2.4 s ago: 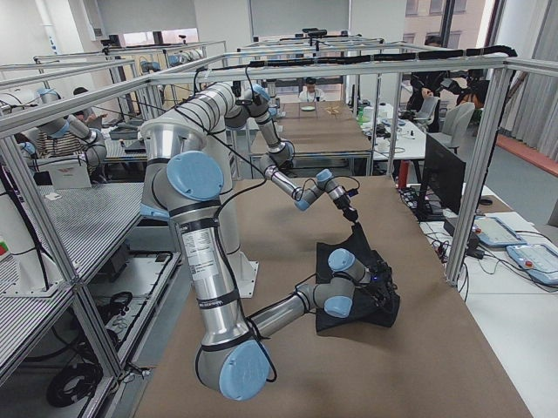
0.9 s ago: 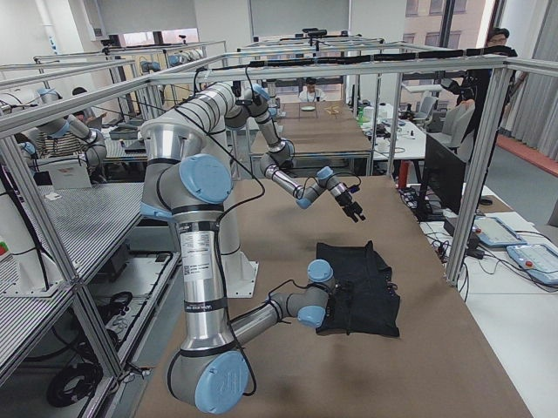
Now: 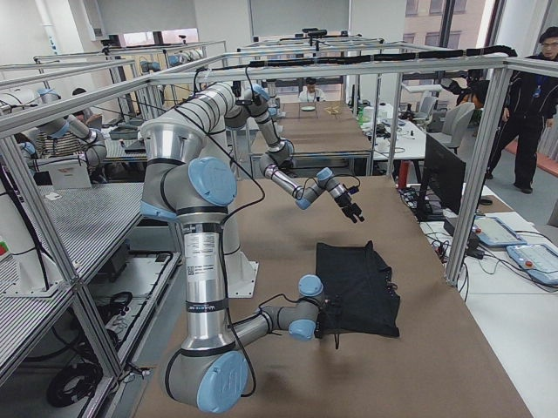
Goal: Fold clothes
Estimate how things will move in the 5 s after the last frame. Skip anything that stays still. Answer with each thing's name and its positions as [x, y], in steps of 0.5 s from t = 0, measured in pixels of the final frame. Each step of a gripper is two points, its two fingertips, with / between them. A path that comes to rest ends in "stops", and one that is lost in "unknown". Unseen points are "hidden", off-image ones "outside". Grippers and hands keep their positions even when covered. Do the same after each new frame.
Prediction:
black garment: [357, 290] [357, 290] [346, 287] [327, 283] [320, 282] stops
left gripper: [337, 349]/[338, 334] [335, 346]/[336, 336] [320, 327]/[321, 321] [294, 297]/[295, 293] [288, 288]/[290, 284] [291, 291]/[294, 285] [295, 294]/[297, 286] [300, 297]/[303, 287] [306, 299]/[309, 290] stops
right gripper: [355, 223]/[364, 220] [355, 223]/[364, 220] [355, 222]/[364, 220] [356, 221]/[365, 219] [351, 225]/[359, 222] [343, 230]/[350, 228] [335, 235]/[342, 234] [331, 237]/[336, 236] [328, 238]/[332, 236] stops

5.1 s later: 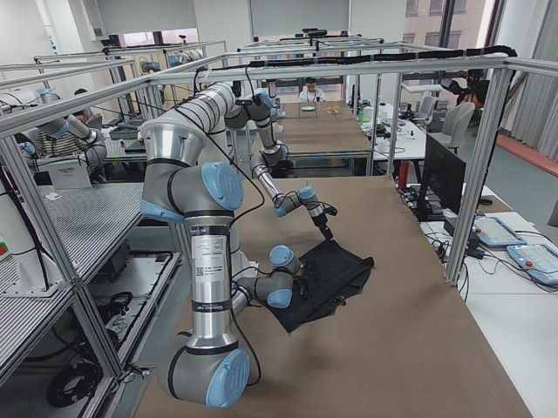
black garment: [318, 284] [320, 283] [322, 282] [331, 282] [341, 283] [349, 283] stops
left gripper: [308, 300]/[310, 291] [308, 301]/[310, 291] [308, 301]/[310, 292] [308, 302]/[311, 292] [308, 302]/[311, 292] [308, 301]/[311, 292] [306, 299]/[309, 290] [304, 296]/[307, 288] [300, 294]/[303, 286] [291, 301]/[294, 292] [287, 307]/[289, 299]
right gripper: [329, 241]/[332, 239] [334, 240]/[337, 239] [339, 240]/[342, 238] [356, 243]/[358, 241] [374, 247]/[376, 245] [387, 249]/[390, 246] [389, 246]/[392, 243] [390, 242]/[394, 240] [390, 239]/[394, 236] [384, 237]/[388, 234] [384, 237]/[387, 234]

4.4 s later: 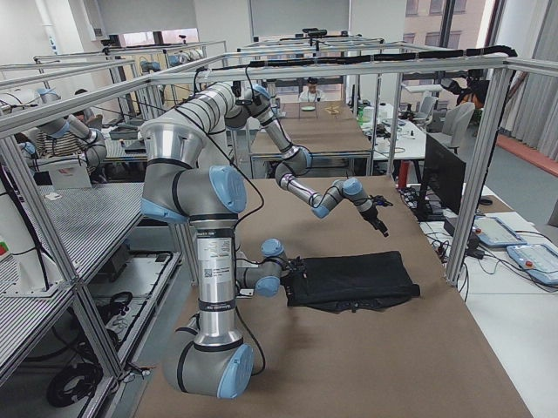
black garment: [351, 282] [351, 282] [351, 282] [351, 282] [350, 283] [348, 284] [346, 286] [343, 287] [340, 289] [337, 291] [336, 292]
left gripper: [292, 299]/[295, 290] [287, 307]/[289, 299] [287, 305]/[289, 299] [285, 302]/[288, 298] [283, 303]/[287, 300] [282, 309]/[285, 306] [281, 314]/[283, 311] [283, 317]/[285, 313] [293, 315]/[296, 308] [304, 313]/[307, 304] [320, 308]/[324, 300]

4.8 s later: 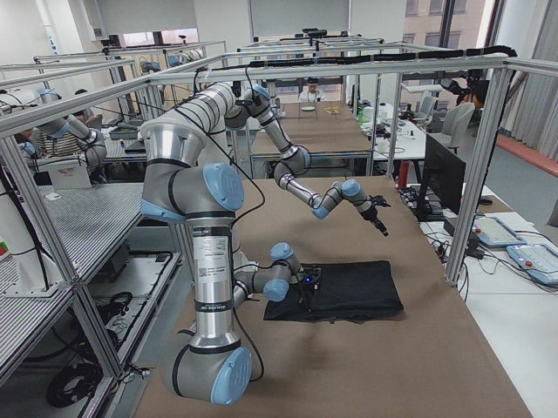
left gripper: [309, 312]/[312, 301] [332, 305]/[336, 298] [355, 299]/[360, 295] [367, 301]/[371, 298] [379, 303]/[383, 300] [385, 300]/[389, 297] [388, 299]/[392, 296] [394, 302]/[397, 300] [398, 303]/[402, 300] [403, 304]/[406, 300] [395, 303]/[399, 300]

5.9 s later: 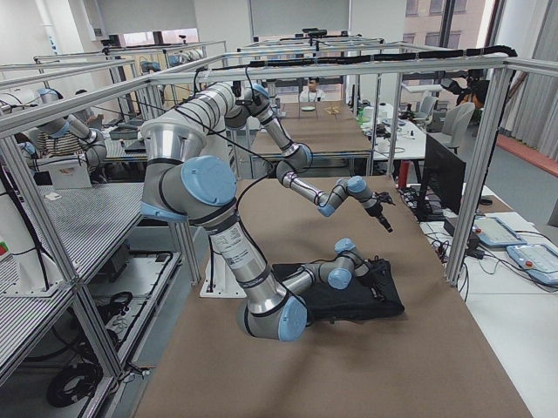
left gripper: [380, 301]/[385, 299] [385, 312]/[389, 309] [389, 323]/[393, 319] [383, 321]/[387, 318] [370, 313]/[375, 309] [357, 310]/[362, 306] [342, 323]/[347, 320] [327, 326]/[332, 323] [316, 314]/[320, 306] [312, 316]/[316, 308] [308, 320]/[312, 311]

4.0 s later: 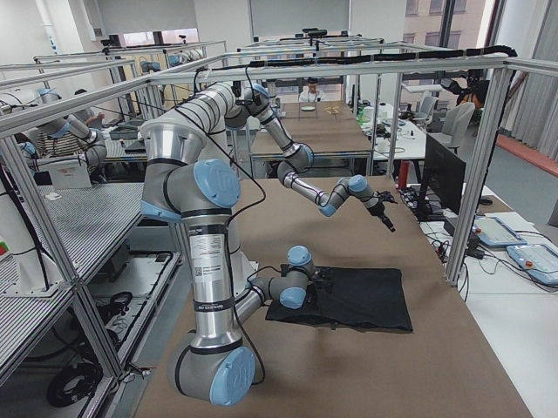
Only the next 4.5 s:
left gripper: [315, 313]/[319, 305] [312, 316]/[315, 308] [308, 319]/[311, 311] [300, 316]/[303, 307] [291, 314]/[295, 306] [284, 320]/[287, 314] [278, 323]/[281, 319] [278, 318]/[280, 315] [278, 313]/[280, 310] [279, 307]/[281, 305]
right gripper: [391, 233]/[395, 230] [391, 233]/[395, 230] [392, 233]/[395, 231] [392, 233]/[395, 230] [392, 233]/[396, 230] [392, 233]/[395, 230] [391, 233]/[395, 231] [391, 233]/[394, 231] [384, 233]/[388, 231] [367, 233]/[371, 231]

